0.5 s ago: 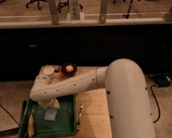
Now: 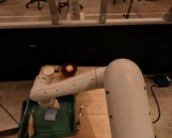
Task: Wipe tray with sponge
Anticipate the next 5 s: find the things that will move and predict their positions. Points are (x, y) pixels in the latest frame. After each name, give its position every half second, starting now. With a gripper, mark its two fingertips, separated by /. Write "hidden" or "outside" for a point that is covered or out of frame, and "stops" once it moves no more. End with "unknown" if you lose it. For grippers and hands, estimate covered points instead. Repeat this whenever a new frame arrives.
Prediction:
blue sponge: (51, 114) (55, 110) (59, 107) (58, 111) (57, 115) (57, 116) (60, 106) (55, 109) (55, 121) (60, 119) (56, 105)
robot's right gripper: (50, 110)/(49, 110) (57, 110)/(55, 110) (58, 104)/(57, 104) (48, 104)/(47, 104) (45, 115)/(43, 115) (57, 114)/(56, 114) (59, 103)/(58, 103) (49, 106)/(48, 106) (51, 119)/(50, 120) (58, 117)/(56, 117) (54, 103)/(52, 103)

